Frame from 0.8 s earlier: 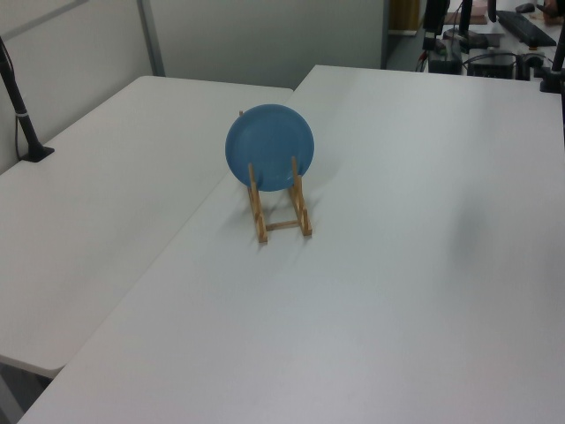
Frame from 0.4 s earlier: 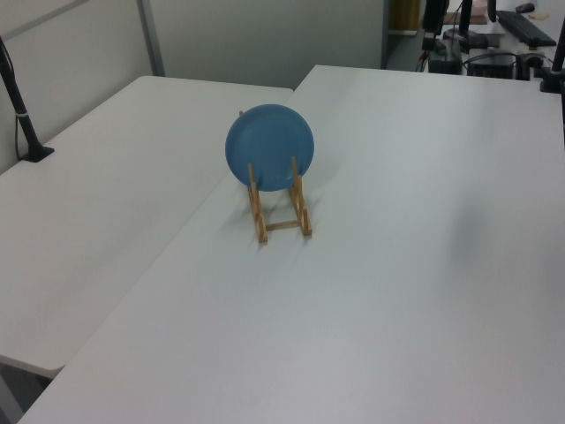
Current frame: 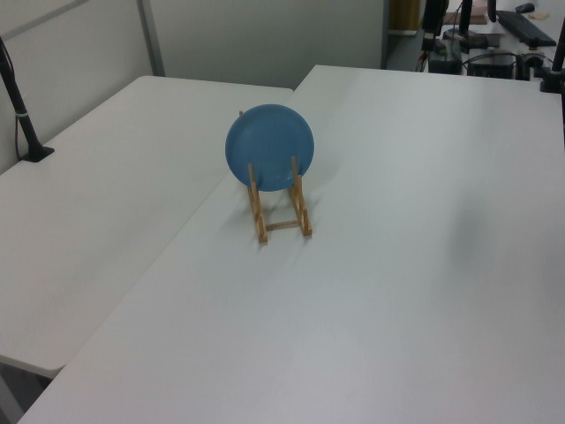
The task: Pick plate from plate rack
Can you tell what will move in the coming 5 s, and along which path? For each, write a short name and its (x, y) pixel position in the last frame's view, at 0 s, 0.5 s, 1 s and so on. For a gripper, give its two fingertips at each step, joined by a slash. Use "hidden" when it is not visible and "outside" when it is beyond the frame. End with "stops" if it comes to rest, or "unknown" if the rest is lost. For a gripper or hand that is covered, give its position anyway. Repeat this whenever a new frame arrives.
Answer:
blue plate: (269, 148) (269, 148) (269, 148) (269, 148) (269, 148) (269, 148) (269, 148) (269, 148) (269, 148) (265, 146) (256, 138)
gripper: (431, 37)/(423, 52) (431, 38)/(423, 52) (431, 38)/(423, 53) (431, 38)/(423, 53) (430, 39)/(423, 54) (414, 47)/(409, 63) (361, 54)/(353, 72) (319, 78)/(302, 93) (301, 104)/(284, 119) (290, 113)/(282, 120) (285, 114)/(283, 116)

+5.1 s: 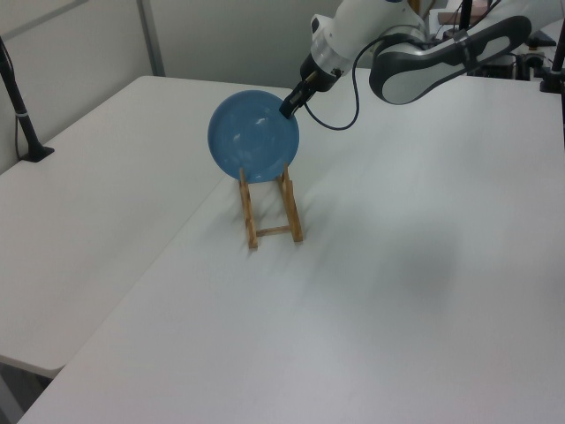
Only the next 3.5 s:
blue plate: (253, 136) (254, 103) (306, 101) (396, 104) (445, 130) (439, 162) (442, 177) (440, 182)
gripper: (285, 114)/(283, 115) (288, 80)/(286, 82) (336, 77)/(334, 78) (416, 70)/(415, 71) (445, 105)/(446, 106) (440, 138)/(440, 139) (440, 146)/(440, 147) (436, 129)/(436, 138)

